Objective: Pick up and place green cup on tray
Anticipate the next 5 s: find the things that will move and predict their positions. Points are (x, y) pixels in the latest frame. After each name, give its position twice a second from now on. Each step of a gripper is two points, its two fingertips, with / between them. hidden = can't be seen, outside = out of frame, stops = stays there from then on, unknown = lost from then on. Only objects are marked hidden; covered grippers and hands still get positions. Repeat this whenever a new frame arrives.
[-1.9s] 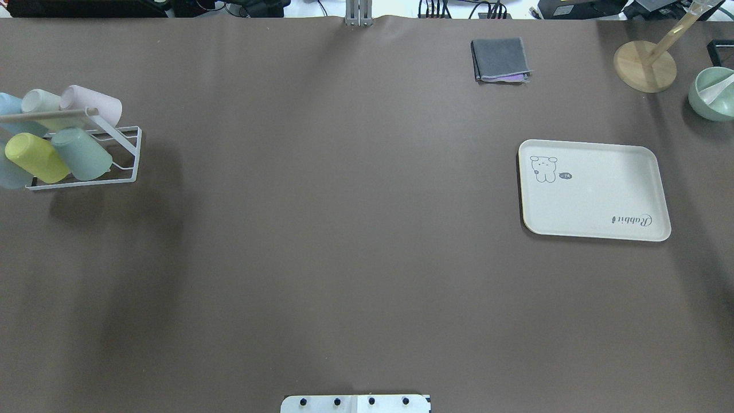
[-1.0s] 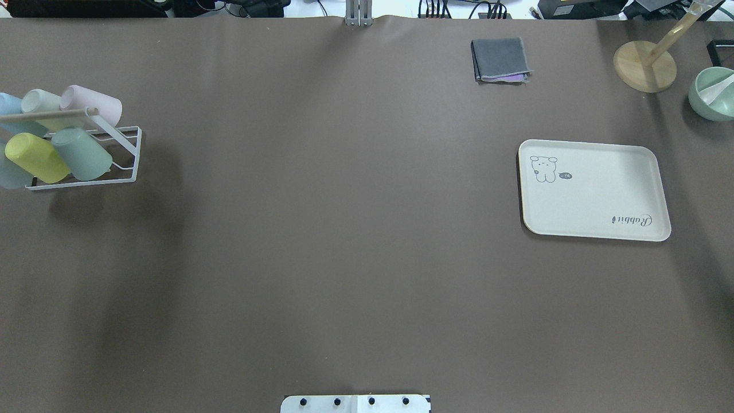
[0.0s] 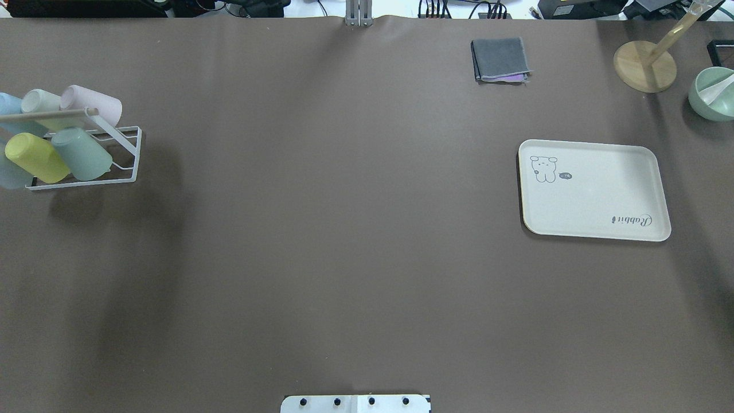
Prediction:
robot's right gripper: outside outside outside outside outside outside outside (724, 147)/outside (667, 144)/(712, 142) (644, 139)/(685, 146) (640, 161)/(680, 169)

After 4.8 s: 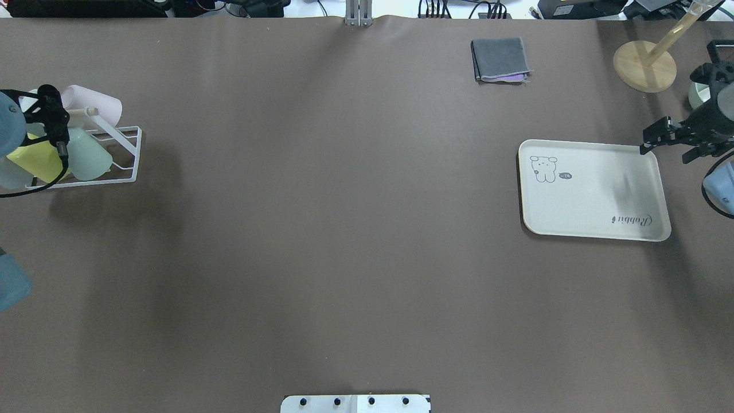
white rabbit tray: (594, 190) (594, 190) (594, 190) (594, 190) (594, 190) (595, 186) (592, 182) (559, 168) (491, 169) (404, 190) (365, 205)
robot's left gripper: outside (17, 93)/(3, 143) (75, 122)/(43, 161) (90, 134)/(53, 168) (89, 138)/(49, 168) (107, 148)/(65, 172) (117, 150)/(73, 171) (113, 148)/(70, 169) (113, 149)/(69, 168) (111, 149)/(68, 168) (107, 146)/(69, 163)
robot's right gripper: (642, 152)/(682, 160) (632, 174)/(671, 181) (641, 192)/(679, 200) (649, 200)/(677, 205) (651, 201)/(676, 206) (656, 204)/(671, 207) (662, 205)/(664, 206) (641, 182)/(642, 183) (563, 169)/(564, 169) (478, 191)/(480, 191) (437, 212)/(439, 212)

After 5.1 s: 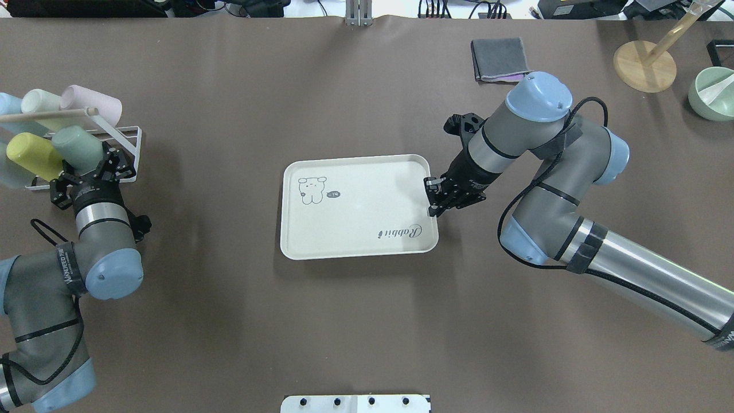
green cup: (79, 151) (77, 150) (74, 145) (64, 141) (55, 137) (41, 129) (52, 112) (74, 96) (95, 85) (129, 85) (172, 94)
white rabbit tray: (359, 206) (347, 214) (343, 217) stops
robot's left gripper: (106, 146)/(69, 162) (104, 146)/(69, 161) (101, 143)/(67, 157) (97, 138)/(62, 153) (85, 134)/(49, 149) (70, 127)/(33, 143) (82, 105)/(46, 122) (103, 93)/(68, 112) (122, 78)/(93, 97) (147, 79)/(129, 101) (186, 82)/(179, 107)
robot's right gripper: (432, 214)/(434, 214) (419, 220)/(421, 220) (416, 223)/(418, 223) (414, 219)/(428, 220) (458, 173)/(495, 181) (564, 138)/(604, 144) outside outside outside outside outside

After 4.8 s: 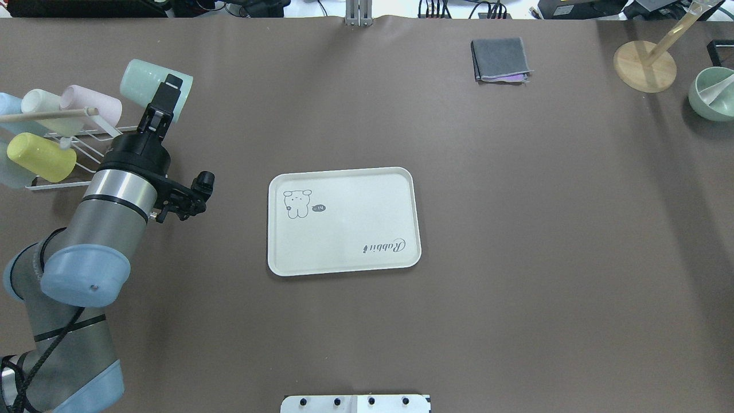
green cup: (156, 89) (207, 105) (256, 133) (306, 163) (337, 185) (336, 192) (332, 197) (332, 205) (334, 209) (329, 210) (322, 212)
robot's left gripper: (175, 80)/(163, 104) (216, 88)/(217, 118) (283, 113)/(290, 144) (323, 145)/(336, 180) (332, 172)/(350, 202) (331, 179)/(348, 205) (326, 185)/(342, 210) (328, 192)/(342, 218) (330, 197)/(343, 223) (323, 189)/(342, 224) (320, 181)/(340, 217)

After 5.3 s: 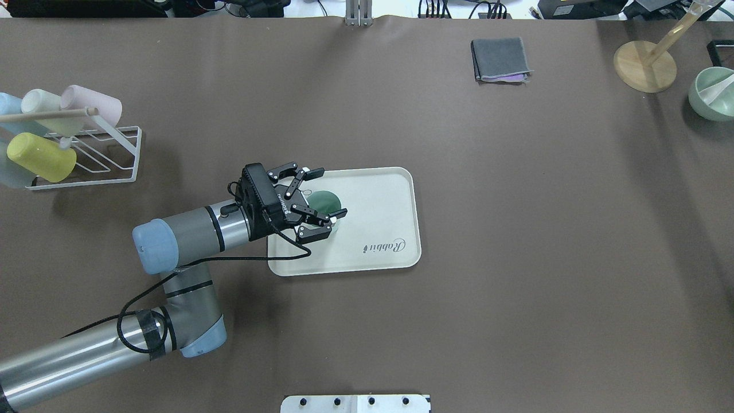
robot's left gripper: (324, 172)/(345, 209) (312, 120)/(340, 156) (248, 75)/(277, 112) (168, 38)/(200, 78) (131, 20)/(168, 61) (73, 11)/(117, 49) outside/(1, 73) outside outside outside outside

